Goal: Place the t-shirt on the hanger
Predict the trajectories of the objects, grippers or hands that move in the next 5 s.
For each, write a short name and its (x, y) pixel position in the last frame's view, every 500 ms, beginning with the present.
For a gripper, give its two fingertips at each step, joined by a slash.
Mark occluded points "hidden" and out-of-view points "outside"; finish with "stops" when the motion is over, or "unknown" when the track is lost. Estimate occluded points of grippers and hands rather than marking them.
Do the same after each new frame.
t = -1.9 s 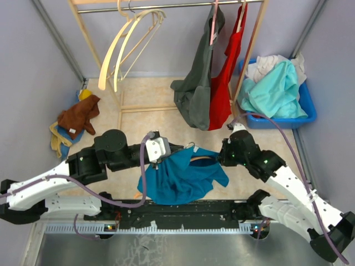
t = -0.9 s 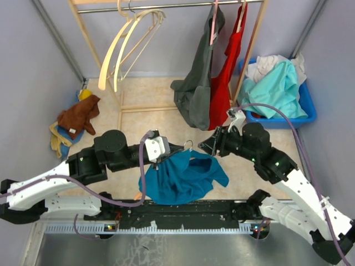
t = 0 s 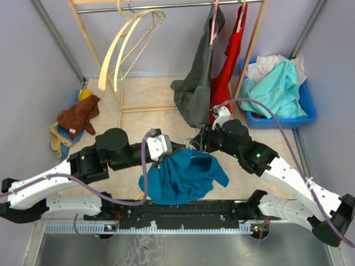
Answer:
teal t-shirt: (181, 177) (182, 176) (186, 169) (187, 158) (195, 148) (207, 139) (208, 142) (211, 151) (212, 152) stops
orange hanger with metal hook: (180, 167) (181, 164) (190, 152) (199, 140) (210, 124) (210, 109) (199, 108) (201, 116) (200, 117) (199, 119) (199, 120)
robot's left gripper: (186, 147)/(186, 147) (186, 146)/(186, 146) (176, 137)/(176, 137) (155, 115)/(155, 115) (154, 113)/(154, 113) (131, 110)/(137, 116) (122, 96)/(132, 102) (160, 113)/(169, 121) (170, 111)/(181, 117) (170, 105)/(178, 108) (174, 104)/(180, 106)
robot's right gripper: (191, 141)/(198, 139) (188, 142)/(189, 141) (202, 130)/(203, 130) (223, 113)/(223, 113) (229, 101)/(229, 101) (234, 73)/(234, 73) (205, 87)/(205, 87) (210, 97)/(211, 96) (210, 99)/(210, 99) stops

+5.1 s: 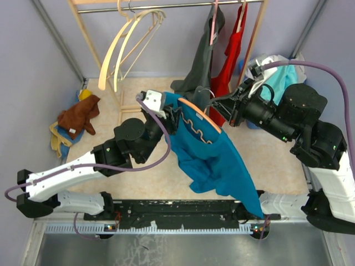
teal t-shirt: (212, 154) (212, 154) (212, 154) (212, 154) (213, 155) (212, 155) (204, 152) (200, 148) (200, 148) (200, 148) (190, 141)
orange hanger with metal hook: (199, 120) (199, 120) (199, 120) (199, 121) (199, 122) (197, 123) (191, 123) (192, 123) (191, 122) (189, 119) (176, 105)
robot's left gripper: (173, 104)/(181, 107) (175, 105)/(182, 107) (179, 103)/(179, 104) (183, 107)/(183, 107) (176, 106)/(182, 108) (182, 109)/(190, 121) (193, 110)/(203, 122) (189, 105)/(200, 115) (184, 101)/(196, 110) (196, 103)/(196, 103) (192, 100)/(192, 100)
robot's right gripper: (210, 100)/(211, 100) (211, 100)/(211, 100) (212, 100)/(212, 100) (208, 98)/(208, 98) (207, 99)/(208, 99) (203, 101)/(204, 101) (195, 100)/(195, 100) (194, 97)/(194, 97) (194, 97)/(194, 96) (193, 97)/(194, 97) (193, 97)/(198, 93)

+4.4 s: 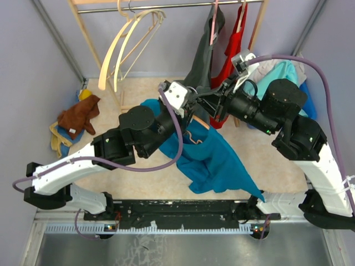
teal t-shirt: (201, 149) (191, 142) (181, 134) (184, 137) (190, 150) (192, 152) (192, 149) (192, 144) (196, 139) (190, 113) (184, 86)
orange hanger with metal hook: (190, 120) (178, 107) (166, 94) (166, 89) (184, 107) (189, 110) (187, 106) (191, 94) (198, 80) (191, 59) (185, 38)
robot's left gripper: (196, 103)/(197, 104) (193, 101)/(193, 101) (166, 65)/(166, 65) (168, 58)/(168, 58) (193, 89)/(193, 89) (194, 91)/(194, 91) (193, 87)/(193, 87) (185, 78)/(191, 81) (128, 63)/(141, 68) (118, 80)/(131, 85) (114, 82)/(126, 87)
robot's right gripper: (193, 97)/(194, 97) (193, 98)/(197, 94) (215, 92)/(228, 82) (220, 97)/(235, 83) (213, 117)/(225, 102) (205, 124)/(213, 115) (203, 120)/(207, 116) (205, 112)/(207, 111) (214, 95)/(216, 95) (209, 62)/(212, 62) (198, 57)/(201, 57)

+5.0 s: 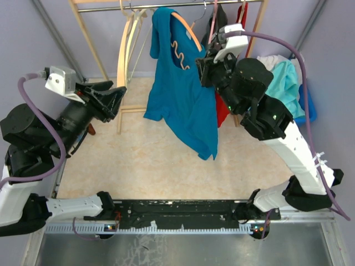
teal t-shirt: (184, 86) (185, 81) (186, 76) (182, 77) (177, 81) (177, 84) (180, 86) (178, 82) (178, 74) (178, 76) (179, 81)
orange hanger with metal hook: (185, 38) (188, 37) (192, 36) (185, 36) (175, 37) (175, 36) (179, 36) (181, 34) (187, 24) (182, 27) (179, 30)
grey shirt on pink hanger: (199, 73) (200, 70) (201, 67) (201, 66) stops
robot's left gripper: (114, 82)/(126, 87) (121, 84)/(133, 89) (126, 88)/(138, 93) (123, 92)/(134, 97) (120, 94)/(131, 99) (117, 96)/(128, 100) (118, 97)/(129, 101) stops
robot's right gripper: (198, 57)/(200, 57) (199, 52)/(201, 51) (204, 58)/(206, 58) (195, 62)/(198, 62) (189, 66)/(191, 65) (177, 56)/(179, 55) (186, 51)/(188, 50) (190, 50)/(192, 50) (197, 41)/(199, 41) (188, 46)/(190, 45) (182, 46)/(194, 45)

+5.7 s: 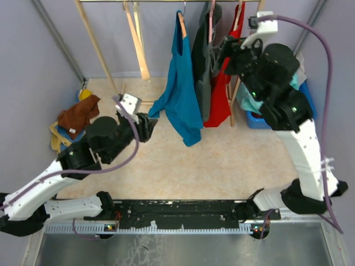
teal t-shirt: (180, 85) (182, 85) (184, 84) (183, 85) (183, 85) (183, 78) (183, 68) (180, 69) (182, 72) stops
robot's left gripper: (148, 115)/(157, 119) (157, 124)/(166, 126) (160, 106)/(169, 107) (163, 93)/(172, 94) (168, 88)/(168, 88) (172, 59)/(172, 59) (177, 55)/(177, 55) (176, 87)/(179, 87) (165, 85)/(173, 85) (156, 103)/(164, 102) (147, 111)/(156, 111)
robot's right gripper: (210, 49)/(229, 47) (222, 97)/(243, 92) (224, 118)/(244, 113) (216, 126)/(236, 121) (211, 129)/(230, 124) (211, 129)/(230, 124) (209, 131)/(228, 126) (209, 132)/(227, 127) (210, 137)/(229, 131) (206, 119)/(222, 113) (165, 72)/(177, 68)

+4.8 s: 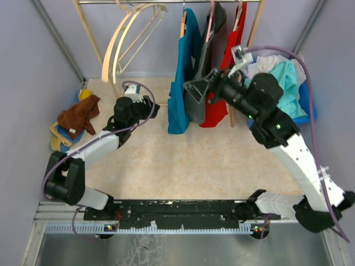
teal t-shirt: (183, 74) (183, 74) (183, 73) (185, 77) (190, 72) (198, 81) (200, 79) (197, 79) stops
orange hanger with metal hook: (184, 28) (184, 28) (184, 28) (187, 29) (192, 29) (206, 28) stops
grey shirt on pink hanger: (202, 67) (202, 67) (202, 67) (205, 66) (213, 64) (219, 65) (220, 65) (217, 67) stops
red shirt on hanger: (225, 70) (225, 70) (225, 70) (225, 69) (229, 68) (239, 65) (237, 66) (233, 68) (231, 68) stops
robot's left gripper: (150, 106)/(159, 106) (144, 116)/(153, 116) (143, 119)/(152, 120) (144, 120)/(153, 121) (144, 118)/(152, 119) (143, 118)/(152, 119) (136, 116)/(146, 118) (123, 113)/(140, 117) (118, 116)/(134, 122) (132, 127)/(147, 133) (137, 138)/(150, 142)
robot's right gripper: (184, 84)/(197, 80) (136, 51)/(151, 46) (150, 53)/(162, 49) (170, 35)/(183, 34) (182, 30)/(194, 31) (196, 29)/(208, 32) (186, 29)/(209, 29) (205, 63)/(228, 58) (243, 111)/(266, 107) (235, 125)/(257, 124) (227, 146)/(247, 146)

